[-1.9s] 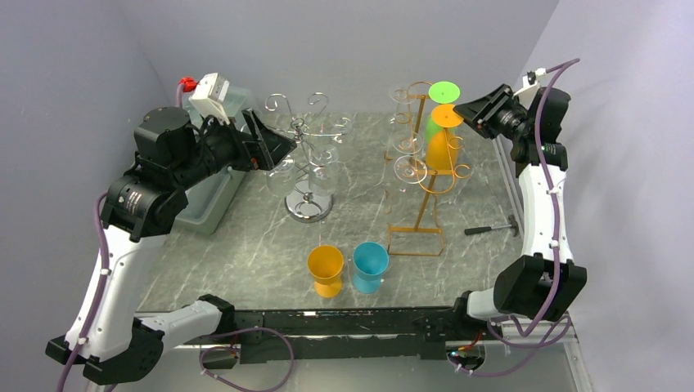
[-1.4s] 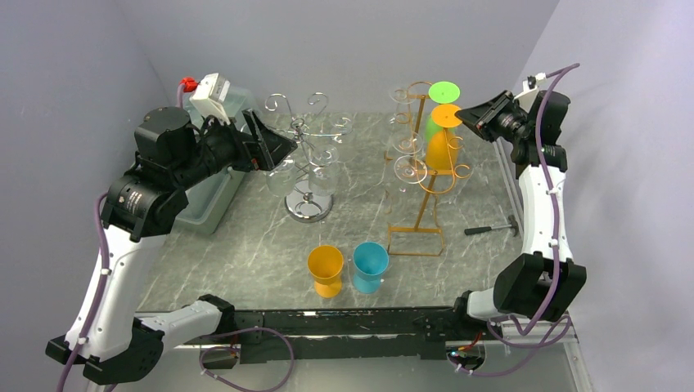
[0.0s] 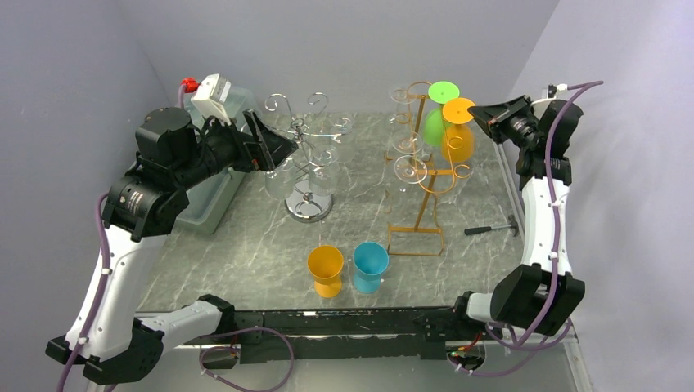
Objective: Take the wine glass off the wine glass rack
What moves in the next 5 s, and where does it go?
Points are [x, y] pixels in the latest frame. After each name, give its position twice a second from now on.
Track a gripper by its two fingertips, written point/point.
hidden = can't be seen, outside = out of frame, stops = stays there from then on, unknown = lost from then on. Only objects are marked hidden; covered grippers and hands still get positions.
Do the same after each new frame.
orange plastic wine glass: [458, 132] [449, 109] [440, 86] [406, 72] [370, 77] [355, 80] [354, 78] [355, 75] [359, 71] [366, 67] [372, 63]
robot's left gripper: [267, 142]/[296, 144] [272, 139]/[299, 141] [288, 134]/[314, 134] [312, 105]/[328, 106] [333, 95]/[339, 95] [339, 91]/[341, 91] [343, 88]/[343, 88] [345, 85]/[345, 85] [340, 65]/[340, 65] [335, 61]/[335, 61] [335, 62]/[335, 62]
robot's right gripper: [471, 109]/[471, 109] [484, 104]/[484, 104] [502, 77]/[502, 78] [413, 61]/[413, 61] [362, 73]/[362, 73] [362, 70]/[362, 70] [360, 70]/[361, 70] [374, 70]/[395, 65] [412, 68]/[422, 66] [414, 82]/[414, 67] [403, 92]/[395, 74]

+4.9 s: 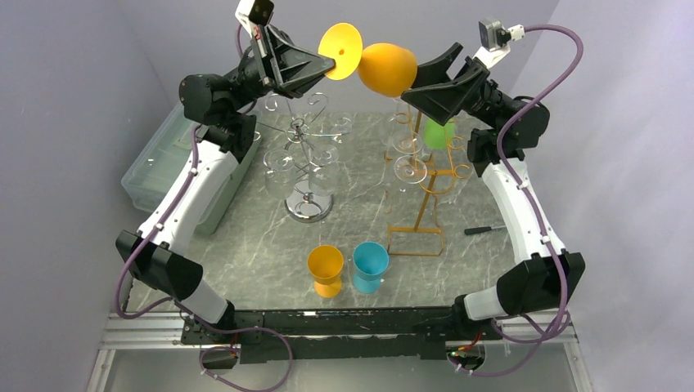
orange plastic wine glass: [372, 63] [374, 65] [393, 67] [409, 70] [381, 109] [329, 185] [291, 247] [287, 265] [285, 273] stops
robot's left gripper: [336, 62]/[336, 62] [330, 67]/[330, 67] [342, 72]/[325, 60] [327, 102]/[325, 90] [239, 110]/[266, 109] [199, 124]/[236, 122] [180, 126]/[220, 123] [161, 133]/[203, 129] [158, 135]/[200, 131] [163, 138]/[205, 134] [164, 139]/[207, 135]
robot's right gripper: [403, 92]/[396, 73] [404, 89]/[395, 75] [407, 85]/[407, 84] [422, 86]/[423, 86] [393, 108]/[393, 108] [313, 230]/[313, 230] [283, 250]/[283, 249] [277, 269]/[277, 269] [275, 279]/[275, 278] [272, 284]/[277, 277] [269, 290]/[281, 272]

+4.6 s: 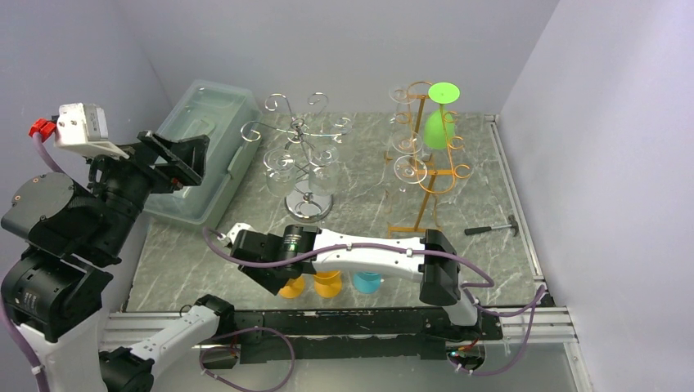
green plastic wine glass: [440, 118] [440, 118] [440, 118] [440, 118] [440, 118] [440, 118] [440, 118] [441, 117] [444, 116] [453, 112] [458, 110]
robot's left gripper: [164, 138]/[207, 134] [165, 139]/[207, 135] [166, 139]/[208, 135] [178, 135]/[220, 131] [206, 134]/[245, 131] [216, 133]/[255, 131] stops
robot's right gripper: [271, 286]/[279, 275] [267, 288]/[281, 268] [255, 264]/[275, 238] [321, 134]/[353, 120] [436, 76]/[467, 85] [470, 83]/[481, 96] [462, 83]/[467, 94] [451, 91]/[454, 97] [454, 90]/[455, 92] [458, 88]/[459, 88] [462, 87]/[462, 87]

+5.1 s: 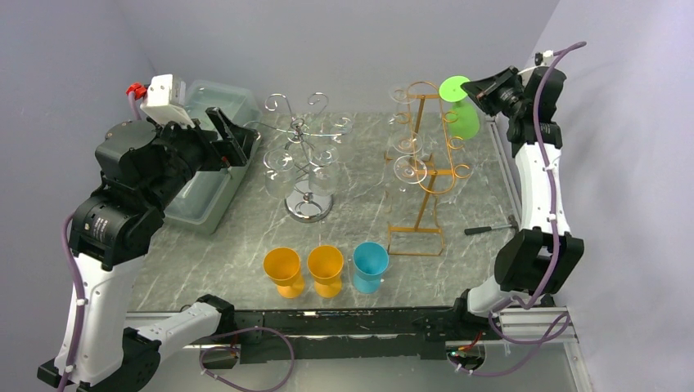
green plastic wine glass: [460, 109] [478, 100] [482, 92] [427, 89] [371, 86] [354, 81] [353, 76] [356, 76] [362, 80] [365, 84] [368, 90]
robot's left gripper: [218, 133]/[256, 131] [227, 132]/[263, 130] [269, 123]/[298, 124] [315, 101]/[329, 102] [335, 91]/[338, 93] [340, 93]/[341, 93] [341, 92]/[341, 92] [341, 85]/[341, 85] [339, 94]/[339, 94] [331, 103]/[331, 103] [329, 110]/[329, 110]
robot's right gripper: [464, 85]/[464, 86] [475, 85]/[475, 85] [494, 63]/[494, 63] [405, 65]/[405, 65] [363, 75]/[363, 75] [354, 70]/[354, 69] [353, 68]/[360, 66] [407, 65]/[430, 61] [405, 81]/[419, 70] [403, 92]/[405, 73] [394, 102]/[387, 81]

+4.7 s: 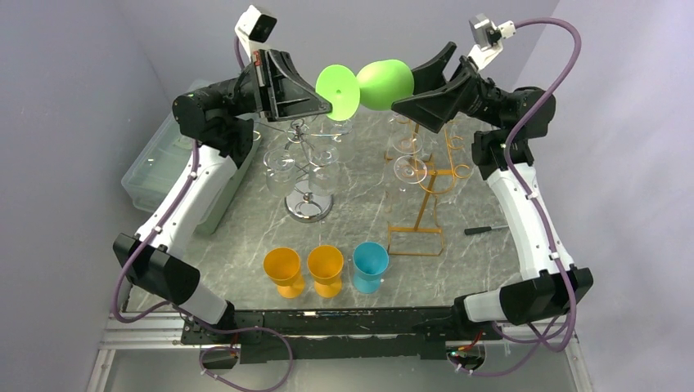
green plastic wine glass: [368, 88] [369, 93] [378, 98] [392, 90] [438, 72] [503, 56] hidden [487, 170] [485, 172] stops
robot's left gripper: [332, 105]/[332, 105] [326, 114]/[326, 114] [320, 118]/[320, 118] [337, 112]/[317, 115] [333, 116]/[322, 125] [314, 128]/[326, 136] [295, 137]/[315, 148] [283, 145]/[307, 158] stops
robot's right gripper: [393, 102]/[390, 80] [397, 103]/[390, 87] [402, 106]/[400, 103] [408, 112]/[408, 111] [438, 79]/[439, 78] [495, 62]/[495, 63] [530, 95]/[530, 95] [493, 147]/[493, 147] [476, 162]/[476, 162] [471, 158]/[482, 165] [478, 142]/[497, 155]

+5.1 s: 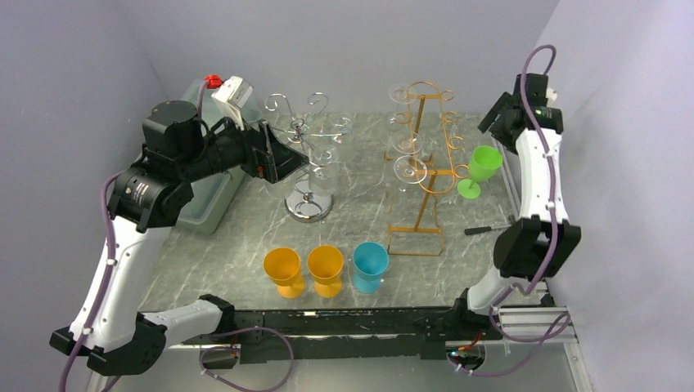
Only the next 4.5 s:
robot's right gripper: [486, 132]/[508, 148] [472, 95]/[508, 113] [401, 89]/[439, 93] [390, 90]/[427, 89] [383, 93]/[418, 90] [385, 93]/[415, 91] [388, 93]/[413, 91] [389, 90]/[414, 89] [389, 87]/[414, 85] [385, 86]/[410, 84]

